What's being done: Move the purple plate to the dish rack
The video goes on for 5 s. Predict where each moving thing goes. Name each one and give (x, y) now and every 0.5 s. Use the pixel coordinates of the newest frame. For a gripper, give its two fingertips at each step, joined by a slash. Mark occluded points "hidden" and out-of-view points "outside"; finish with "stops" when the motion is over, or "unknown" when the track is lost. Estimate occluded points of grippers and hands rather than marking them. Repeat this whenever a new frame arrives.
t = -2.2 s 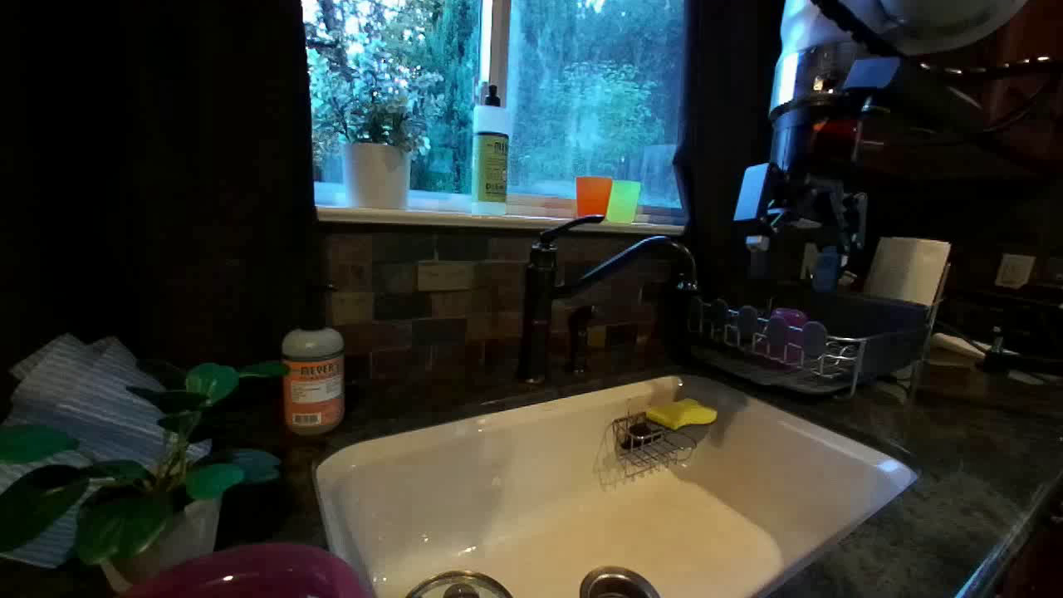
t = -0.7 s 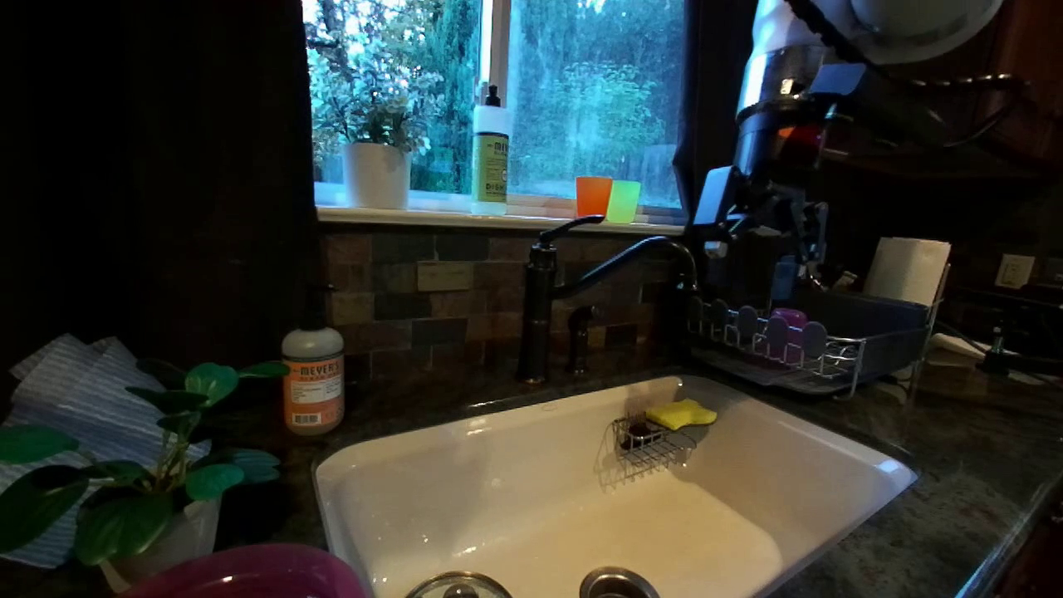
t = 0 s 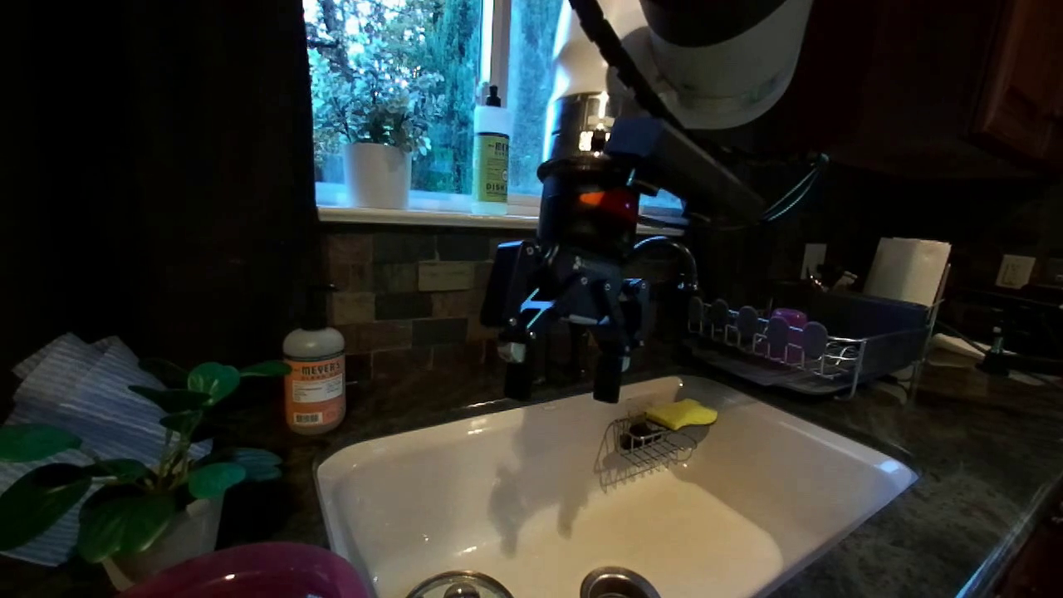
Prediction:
purple plate: (242, 593) (242, 593) (242, 593) (242, 593) (242, 593) (242, 593) (245, 592) (250, 589) (255, 587) (420, 529) (644, 451)
gripper: (604, 403)/(523, 403) (600, 402)/(519, 401) (573, 452)/(487, 479) (524, 491)/(422, 548) (483, 491)/(374, 534) (430, 544)/(311, 582) (381, 593)/outside (345, 592)/(333, 596) (328, 575)/(322, 578) (570, 482)/(564, 484) (766, 368)/(761, 369)

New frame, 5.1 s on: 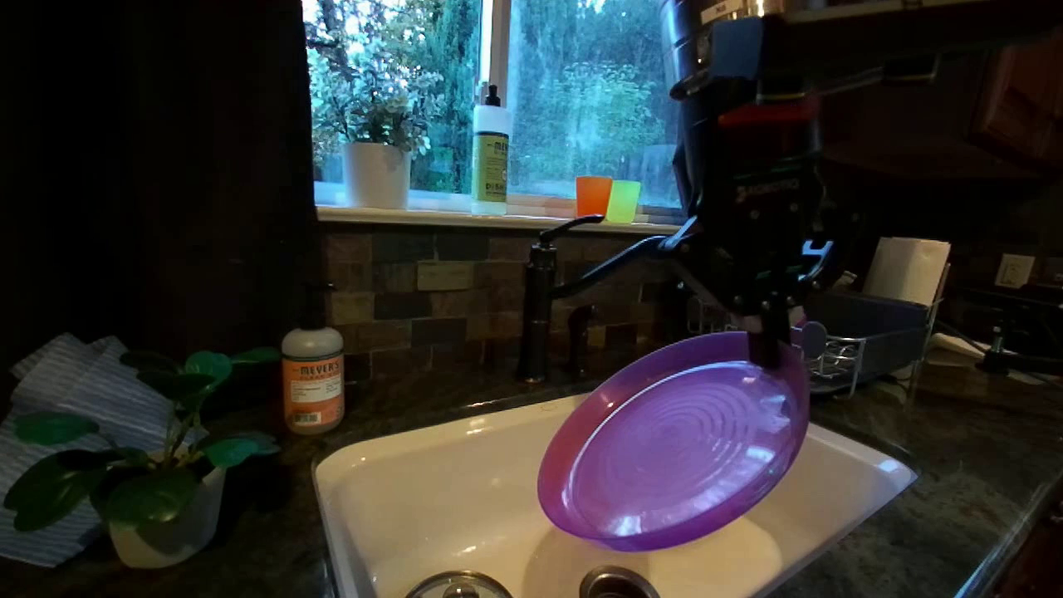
purple plate: (674, 440) (750, 297) (826, 154) (917, 98) (917, 96) (946, 104) (975, 112) (962, 116) (908, 138) (902, 185) (911, 218)
gripper: (773, 366)/(768, 367) (790, 322)/(785, 323) (939, 122)/(932, 122) (1038, 63)/(1031, 64) (1032, 66)/(1026, 66) outside outside (1061, 90)/(1057, 91) (972, 106)/(969, 107) (939, 156)/(937, 158) (964, 167)/(962, 168)

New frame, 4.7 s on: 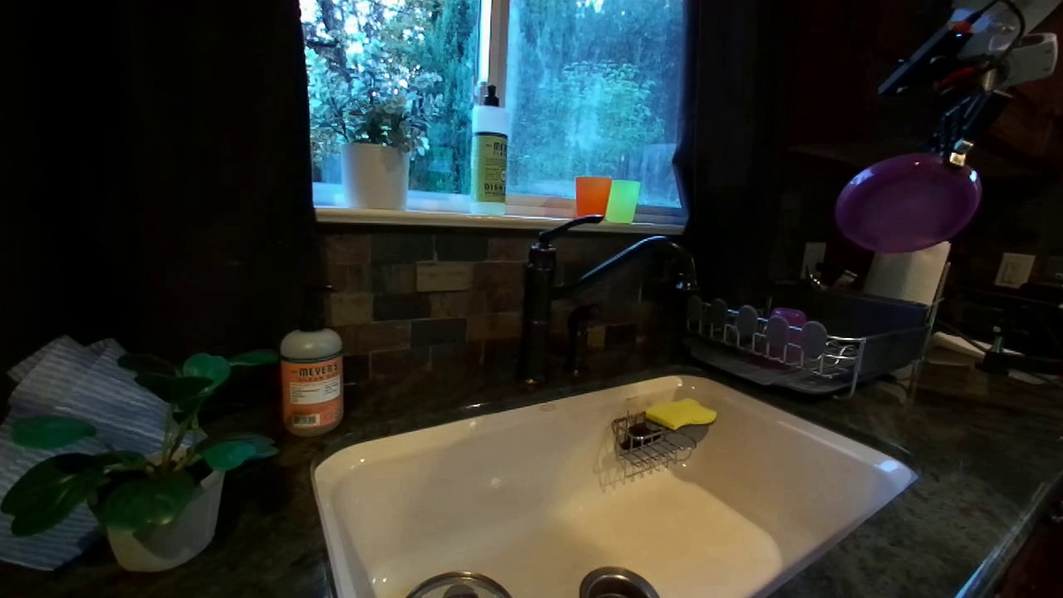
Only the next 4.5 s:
purple plate: (907, 203) (912, 226) (918, 249) (911, 267) (901, 283) (879, 292) (874, 302) (873, 309) (857, 322) (835, 340)
gripper: (955, 168)/(952, 169) (966, 173)/(963, 174) (968, 209)/(966, 210) (966, 221)/(964, 222) (945, 239)/(943, 241) (921, 247)/(919, 248) (913, 257)/(911, 258) (917, 271)/(915, 272) (928, 264)/(901, 279) (944, 229)/(887, 257)

